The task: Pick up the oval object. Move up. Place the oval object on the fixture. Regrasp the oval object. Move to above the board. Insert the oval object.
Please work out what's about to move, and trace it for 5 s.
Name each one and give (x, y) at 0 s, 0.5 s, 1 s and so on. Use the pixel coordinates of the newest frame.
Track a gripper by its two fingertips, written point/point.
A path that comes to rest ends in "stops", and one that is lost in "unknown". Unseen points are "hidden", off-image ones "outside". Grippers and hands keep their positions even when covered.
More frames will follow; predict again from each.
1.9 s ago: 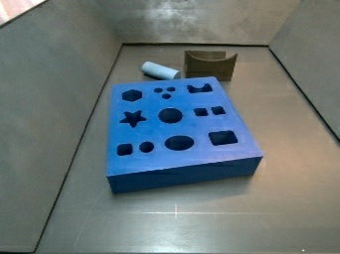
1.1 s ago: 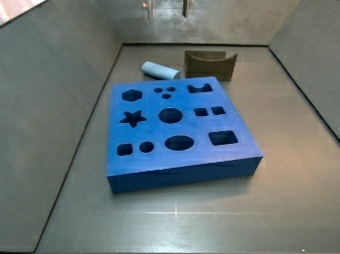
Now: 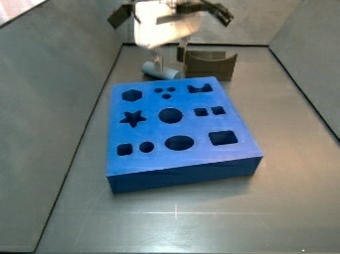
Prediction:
light blue oval peg: (161, 71) (161, 71) (161, 71) (161, 71) (162, 71) (162, 71) (161, 71) (161, 72) (159, 71) (159, 65) (159, 60)
gripper: (181, 64)/(162, 73) (174, 67)/(157, 78) (175, 63)/(160, 73) (170, 69)/(154, 80) (164, 66)/(146, 77) (166, 70)/(148, 80) (166, 69)/(148, 80) (165, 72)/(156, 76) (164, 70)/(156, 74) (164, 70)/(155, 75) (164, 59)/(155, 64)

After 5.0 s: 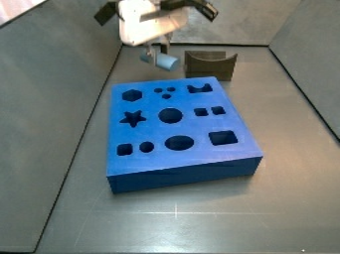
light blue oval peg: (159, 60) (160, 45) (160, 25) (161, 8) (176, 3) (186, 3) (195, 3) (207, 3) (215, 8) (214, 27) (213, 44)
gripper: (164, 59)/(155, 64) (165, 44)/(156, 49) (165, 26)/(155, 30) (165, 5)/(155, 9) (182, 4)/(167, 6) (196, 5)/(180, 5) (207, 6)/(189, 5) (224, 8)/(207, 8) (226, 7)/(209, 8) (223, 24)/(208, 24) (220, 54)/(206, 54)

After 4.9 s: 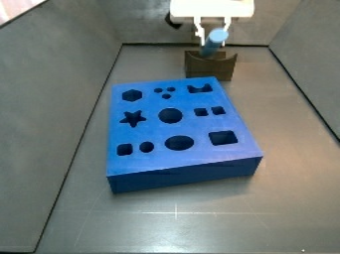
light blue oval peg: (214, 43) (213, 49) (212, 56) stops
gripper: (221, 48)/(207, 49) (219, 61)/(206, 61) (229, 57)/(198, 57) (235, 32)/(202, 32) (240, 14)/(204, 13) (245, 2)/outside (242, 2)/outside (241, 1)/outside outside outside outside

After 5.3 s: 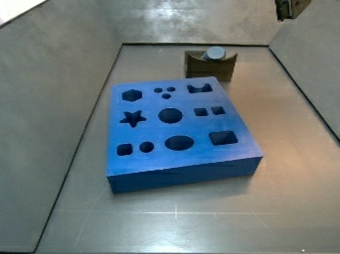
light blue oval peg: (211, 57) (211, 57) (211, 57) (211, 48) (211, 38) hidden hidden hidden hidden hidden hidden
gripper: outside (230, 19)/(196, 18) (226, 41)/(194, 42) (224, 57)/(193, 57) (217, 47)/(203, 46) (218, 24)/(203, 23) outside outside outside outside outside

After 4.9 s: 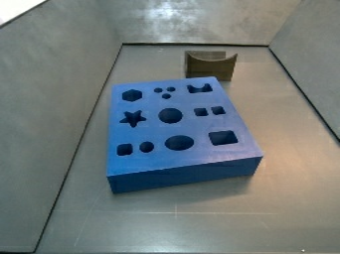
light blue oval peg: hidden hidden (168, 1) (190, 14) (203, 52) (195, 90) (183, 106) (181, 108) (180, 115) (182, 117) (184, 119)
gripper: outside outside outside outside (219, 49)/(191, 49) (211, 86)/(185, 89) (197, 99)/(170, 103) (196, 102)/(169, 105) (192, 109)/(166, 111) (191, 109)/(166, 112) (200, 112)/(175, 115)

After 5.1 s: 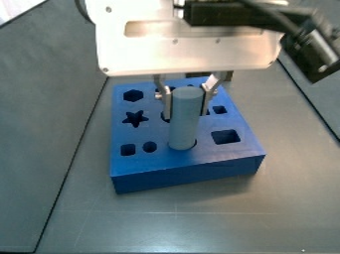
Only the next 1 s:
light blue oval peg: (185, 119) (180, 132) (174, 144)
blue board with shaped holes: (181, 130) (177, 136) (173, 141)
gripper: (198, 113)/(174, 115) (190, 132)/(165, 136) (184, 147)/(160, 150)

